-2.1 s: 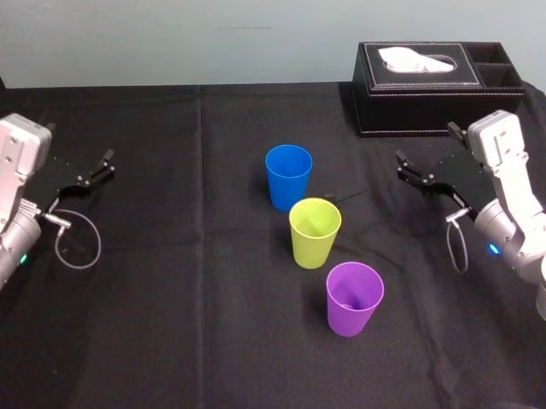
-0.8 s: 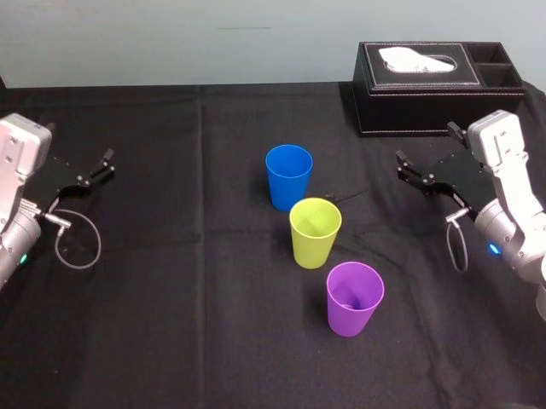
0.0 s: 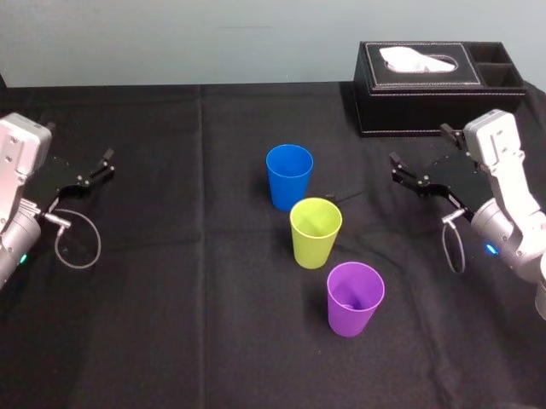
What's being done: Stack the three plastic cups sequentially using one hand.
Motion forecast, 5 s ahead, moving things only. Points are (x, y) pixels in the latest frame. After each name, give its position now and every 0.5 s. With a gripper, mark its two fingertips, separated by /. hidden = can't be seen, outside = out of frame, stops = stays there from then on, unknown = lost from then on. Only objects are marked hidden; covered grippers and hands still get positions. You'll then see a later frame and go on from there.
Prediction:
right gripper: (392, 155)/(444, 126) (409, 163)/(457, 126) (429, 181)/(470, 135) (461, 239)/(483, 177) (458, 316)/(467, 247) (434, 326)/(442, 261) (413, 330)/(420, 267) (396, 331)/(403, 268) (379, 330)/(387, 268) (366, 326)/(375, 266) (357, 328)/(367, 267)

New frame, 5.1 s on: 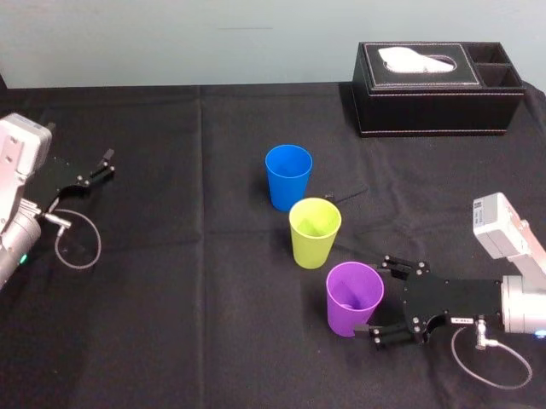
purple plastic cup: (354, 298) (354, 298) (354, 298) (353, 300) (352, 300) (354, 292) (363, 249) (364, 191) (344, 167) (324, 143) (313, 136)
right gripper: (356, 329)/(365, 268) (349, 329)/(359, 267) (347, 330)/(357, 268) (347, 323)/(356, 272) (346, 321)/(356, 274) (348, 314)/(358, 266) (355, 272)/(369, 222) (352, 215)/(373, 166) (331, 188)/(355, 144) (311, 160)/(336, 122) (299, 151)/(325, 115)

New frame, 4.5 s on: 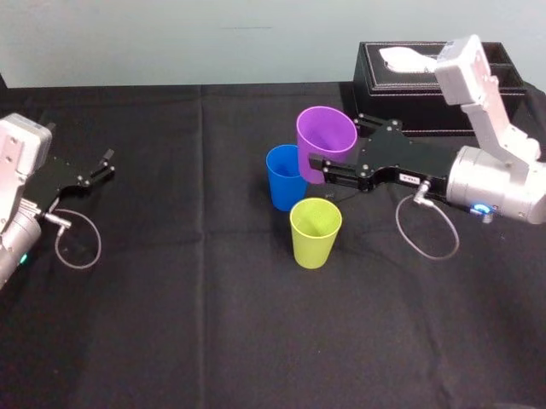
purple plastic cup: (324, 143) (313, 136) (303, 130) (298, 132) (296, 135) (298, 138) (299, 139) (299, 139) (294, 155) (290, 170) (290, 170)
right gripper: (311, 160)/(336, 122) (299, 151)/(325, 115) (289, 143)/(315, 109) (284, 145)/(310, 112) (282, 148)/(308, 116) (284, 150)/(309, 118) (284, 151)/(311, 119) (284, 153)/(311, 118) (283, 155)/(313, 116) (282, 156)/(314, 115) (285, 153)/(317, 112)

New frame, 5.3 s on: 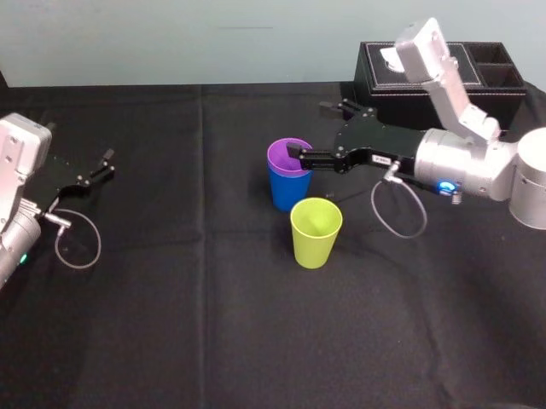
right gripper: (288, 149)/(322, 107) (333, 170)/(362, 122) (360, 220)/(385, 169) (361, 260)/(384, 210) (349, 267)/(372, 219) (335, 264)/(359, 217) (322, 259)/(346, 213) (311, 257)/(335, 210) (303, 253)/(327, 207) (298, 251)/(322, 205) (298, 251)/(322, 205)

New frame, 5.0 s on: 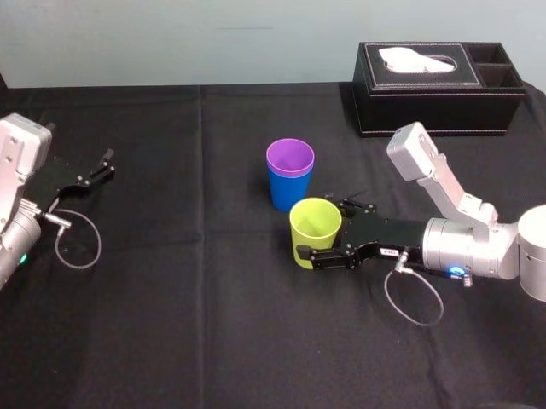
lime green plastic cup: (315, 233) (314, 233) (314, 233) (317, 221) (321, 201) (325, 159) (315, 132) (306, 125) (300, 125) (297, 126) (297, 130)
right gripper: (298, 251)/(322, 205) (299, 249)/(321, 207) (300, 246)/(320, 208) (303, 234)/(323, 196) (306, 216)/(329, 175) (308, 174)/(336, 133) (298, 144)/(327, 107) (288, 135)/(317, 102) (282, 135)/(312, 102) (279, 135)/(308, 103) (279, 139)/(308, 106)

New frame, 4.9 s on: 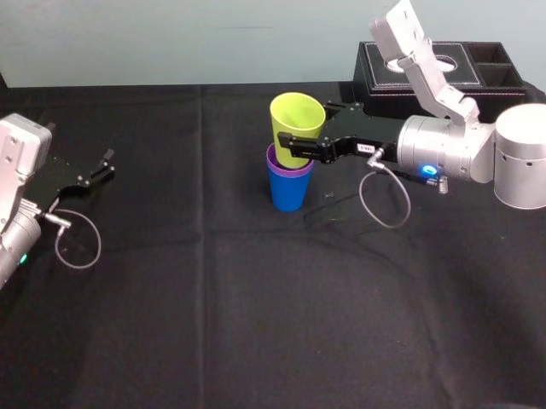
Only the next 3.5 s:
lime green plastic cup: (297, 130) (296, 132) (292, 152) (290, 164) stops
right gripper: (279, 138)/(308, 106) (279, 141)/(307, 108) (277, 143)/(309, 108) (276, 144)/(311, 107) (276, 143)/(311, 106) (313, 135)/(351, 100) (359, 125)/(403, 94) (383, 150)/(427, 119)

